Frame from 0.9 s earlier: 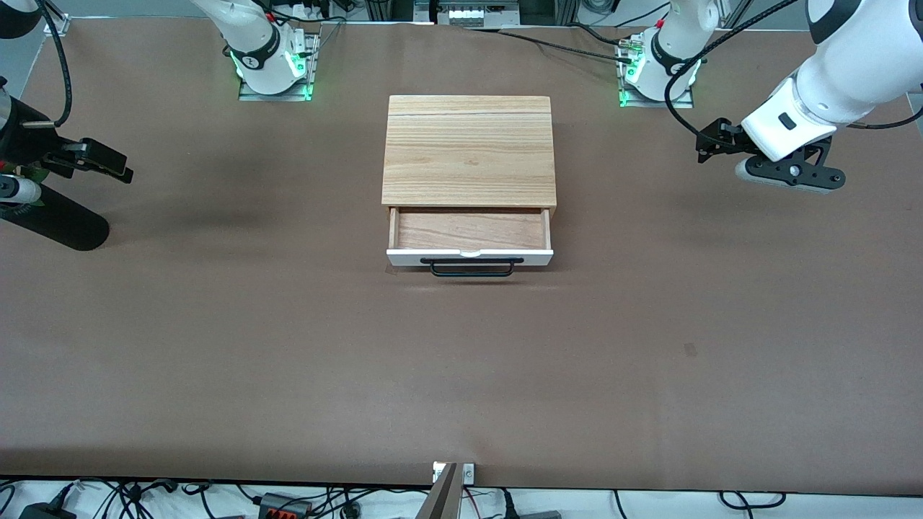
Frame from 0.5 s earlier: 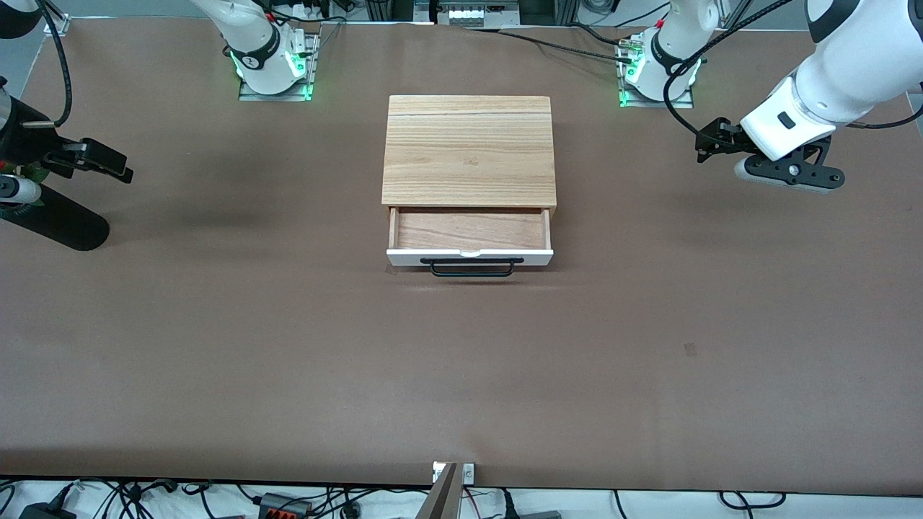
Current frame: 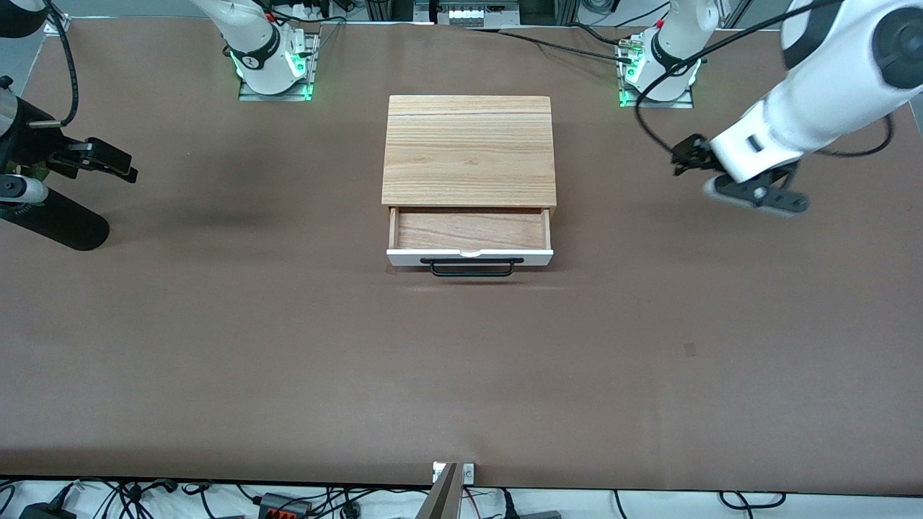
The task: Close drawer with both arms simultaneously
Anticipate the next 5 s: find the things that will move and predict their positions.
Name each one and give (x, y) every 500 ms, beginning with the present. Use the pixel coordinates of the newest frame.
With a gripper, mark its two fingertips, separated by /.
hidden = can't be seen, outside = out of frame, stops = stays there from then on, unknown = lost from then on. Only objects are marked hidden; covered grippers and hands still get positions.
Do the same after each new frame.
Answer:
white-front wooden drawer with black handle: (470, 238) (470, 238) (470, 238) (470, 238) (470, 237) (470, 234) (470, 230) (470, 222) (470, 215) stops
robot's left gripper: (678, 171)/(729, 183) (601, 211)/(649, 216) (575, 231)/(620, 237) (563, 264)/(606, 269) (553, 276)/(594, 280) (541, 268)/(582, 274) (536, 255)/(577, 262) (529, 237)/(569, 246) (526, 220)/(565, 228) (523, 217)/(562, 225) (537, 251)/(577, 256)
robot's right gripper: (79, 173)/(133, 177) (145, 188)/(192, 188) (263, 255)/(302, 257) (350, 270)/(389, 275) (374, 275)/(412, 280) (383, 267)/(421, 270) (376, 255)/(414, 259) (375, 236)/(413, 240) (378, 220)/(417, 223) (378, 220)/(417, 223) (370, 219)/(411, 222)

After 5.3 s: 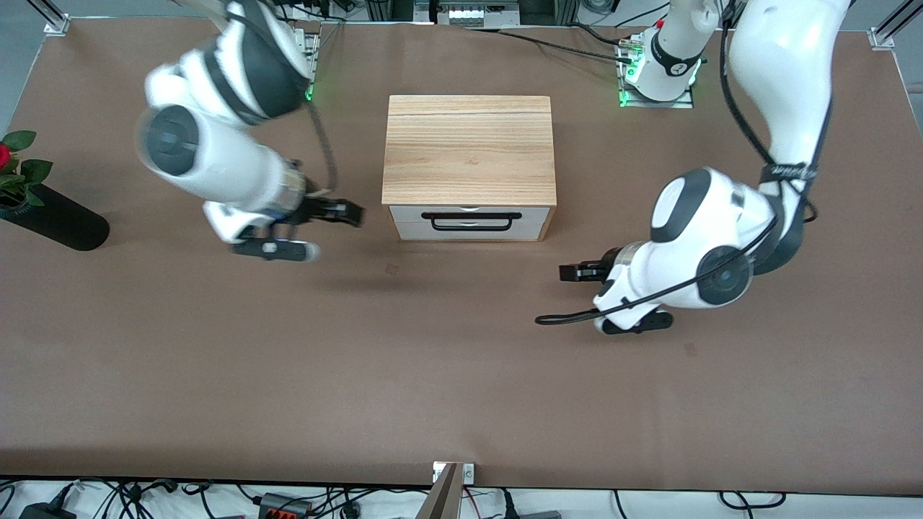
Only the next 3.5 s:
robot's left gripper: (564, 270)/(606, 267) (639, 261)/(687, 253) (689, 221)/(742, 209) (726, 214)/(778, 198) (719, 182)/(774, 167) (717, 161)/(773, 153) (726, 155)/(782, 151) (726, 158)/(782, 155)
robot's right gripper: (312, 217)/(357, 222) (186, 207)/(244, 204) (120, 198)/(177, 195) (98, 189)/(149, 187) (71, 170)/(126, 170) (63, 171)/(117, 172) (66, 178)/(120, 179) (69, 178)/(123, 179)

